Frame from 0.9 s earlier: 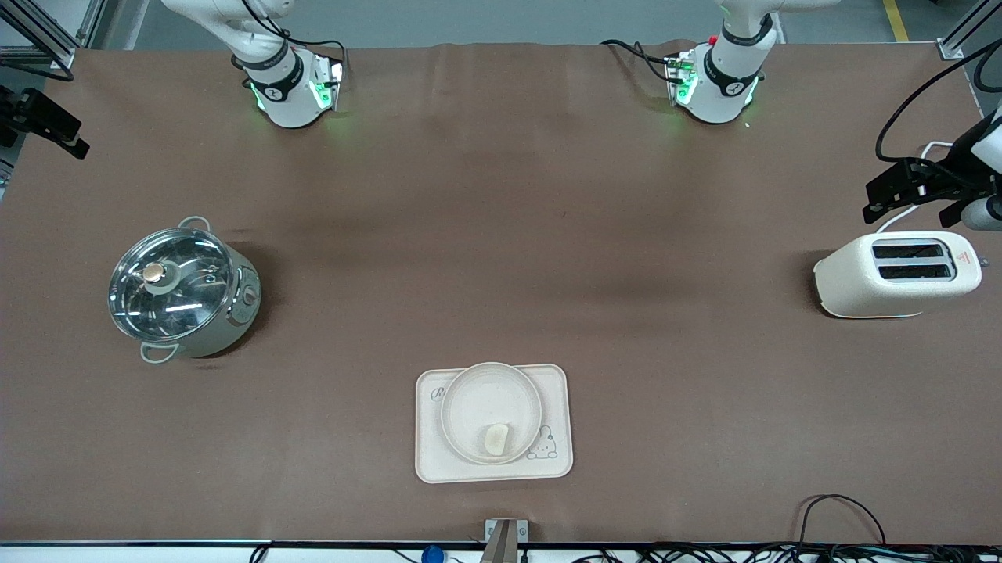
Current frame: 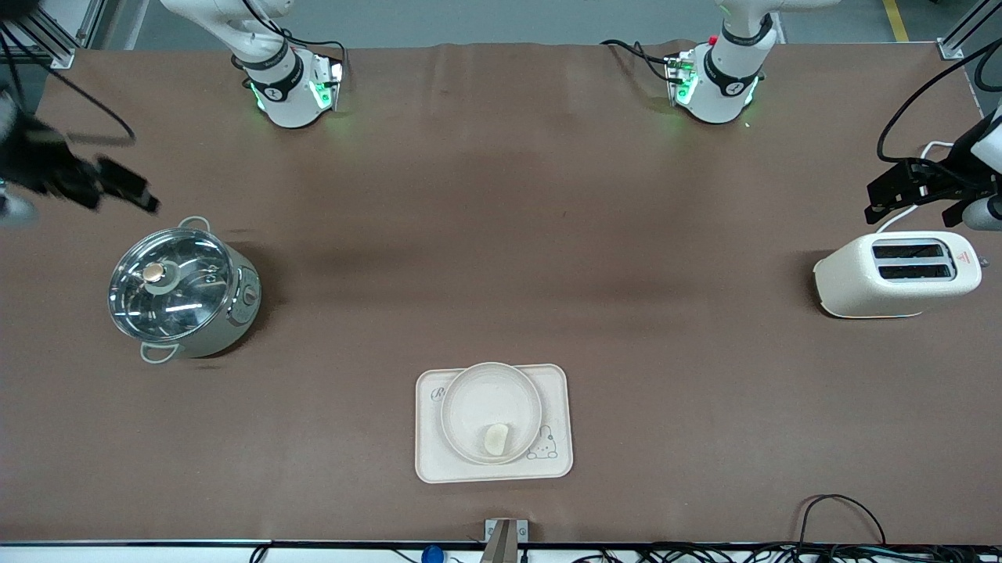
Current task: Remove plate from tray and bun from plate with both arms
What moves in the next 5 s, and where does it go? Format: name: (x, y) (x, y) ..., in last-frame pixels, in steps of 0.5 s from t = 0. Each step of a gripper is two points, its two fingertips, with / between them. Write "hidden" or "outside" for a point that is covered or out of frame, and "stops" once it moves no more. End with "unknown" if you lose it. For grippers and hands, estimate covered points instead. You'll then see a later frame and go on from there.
cream round plate: (492, 413) (492, 413) (492, 413) (492, 413) (493, 413) (493, 389) (492, 336) (492, 295) stops
small white bun: (496, 439) (496, 439) (496, 439) (496, 439) (497, 439) (500, 414) (506, 356) (510, 313) hidden hidden hidden
robot's left gripper: (870, 218)/(943, 221) (867, 223)/(939, 225) (867, 224)/(938, 226) (867, 224)/(938, 226) (867, 224)/(938, 226) (867, 224)/(938, 226) (867, 224)/(938, 226) (849, 226)/(916, 227) (759, 271)/(815, 267) (613, 326)/(658, 314) (495, 327)/(535, 317)
robot's right gripper: (103, 206)/(156, 209) (245, 310)/(283, 320) (363, 361)/(396, 373) (411, 385)/(444, 398) (447, 392)/(467, 399) (459, 402)/(462, 403) (476, 358)/(479, 358) (440, 290)/(443, 290) (449, 290)/(452, 289) (448, 295)/(464, 293) (334, 269)/(366, 266)

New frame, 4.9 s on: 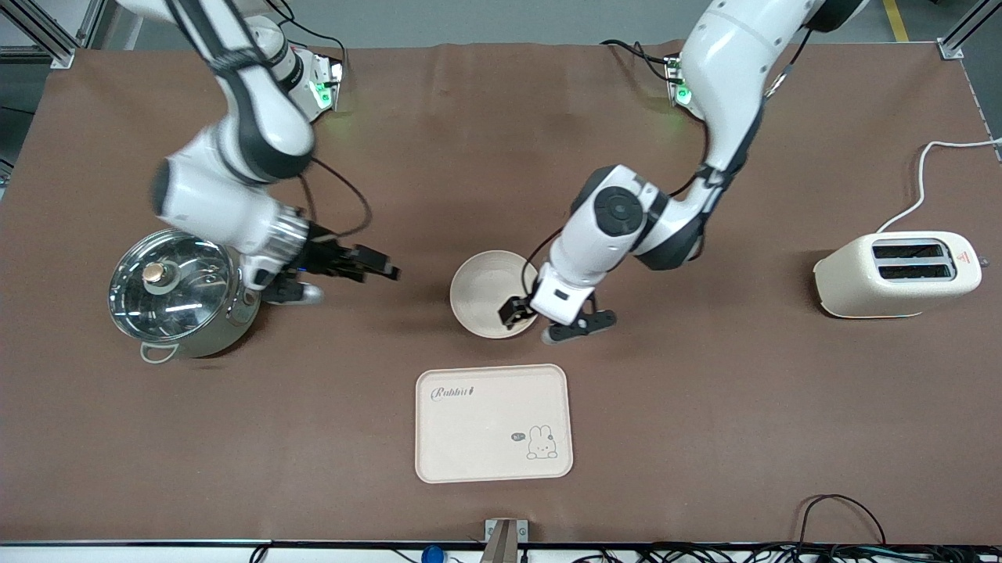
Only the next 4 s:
robot's left gripper: (510, 326)/(551, 316) (492, 331)/(532, 326) (485, 317)/(525, 313) (499, 317)/(529, 315) (517, 318)/(526, 317) (633, 358)/(639, 358) (660, 373)/(676, 373) (729, 375)/(782, 369) (860, 268)/(926, 265)
robot's right gripper: (369, 278)/(401, 276) (133, 221)/(181, 220) outside/(60, 173) outside/(64, 179) (2, 176)/(69, 181) stops

